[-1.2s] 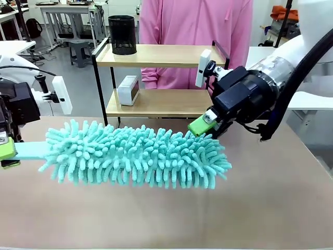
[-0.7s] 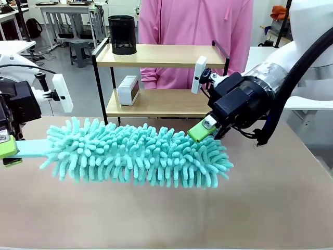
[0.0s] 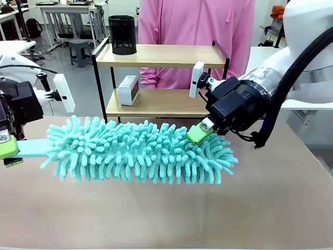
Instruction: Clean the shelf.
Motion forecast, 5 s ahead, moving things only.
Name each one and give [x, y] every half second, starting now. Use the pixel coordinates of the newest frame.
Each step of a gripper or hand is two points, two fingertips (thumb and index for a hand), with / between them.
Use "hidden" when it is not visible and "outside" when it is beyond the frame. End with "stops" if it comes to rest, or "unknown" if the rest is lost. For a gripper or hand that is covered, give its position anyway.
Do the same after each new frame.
turquoise microfiber duster: [111, 151] [112, 152] [113, 153] [113, 153] [118, 151] [152, 119] [242, 51] [313, 38] [310, 79] [307, 88] [307, 86]
hand on the right: outside outside outside outside outside outside outside [220, 116]/[224, 121] [243, 101]/[241, 111] [277, 77]/[267, 91] [279, 71]/[271, 79]
robot's left gripper: [7, 157]/[11, 163] [7, 157]/[12, 162] [9, 157]/[13, 163] [4, 147]/[21, 167] [8, 136]/[27, 161] outside/[22, 133] outside/[21, 97] [20, 71]/[39, 101] [16, 69]/[35, 99] stops
robot's right gripper: [181, 161]/[184, 143] [179, 161]/[180, 156] [179, 161]/[180, 156] [180, 161]/[181, 157] [181, 160]/[182, 156] [200, 141]/[202, 135] [301, 61]/[309, 53] outside outside stops

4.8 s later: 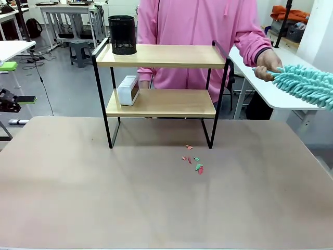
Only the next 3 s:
turquoise microfiber duster: [307, 86] [307, 85] [305, 84] [274, 33] [223, 9] [215, 9] [211, 9]
hand on the right: [279, 72]/[271, 79] [280, 70]/[272, 78] [276, 68]/[268, 76] [248, 59]/[243, 67] [220, 45]/[223, 52] [213, 43]/[214, 50] [209, 41]/[210, 49]
robot's left gripper: [16, 69]/[35, 99] [16, 69]/[35, 99] [16, 69]/[35, 99] [16, 69]/[35, 99] [43, 65]/[64, 97] [83, 83]/[96, 111] [76, 77]/[91, 107]
robot's right gripper: outside outside outside outside [299, 118]/[306, 82] [261, 112]/[266, 78] [271, 113]/[277, 78]

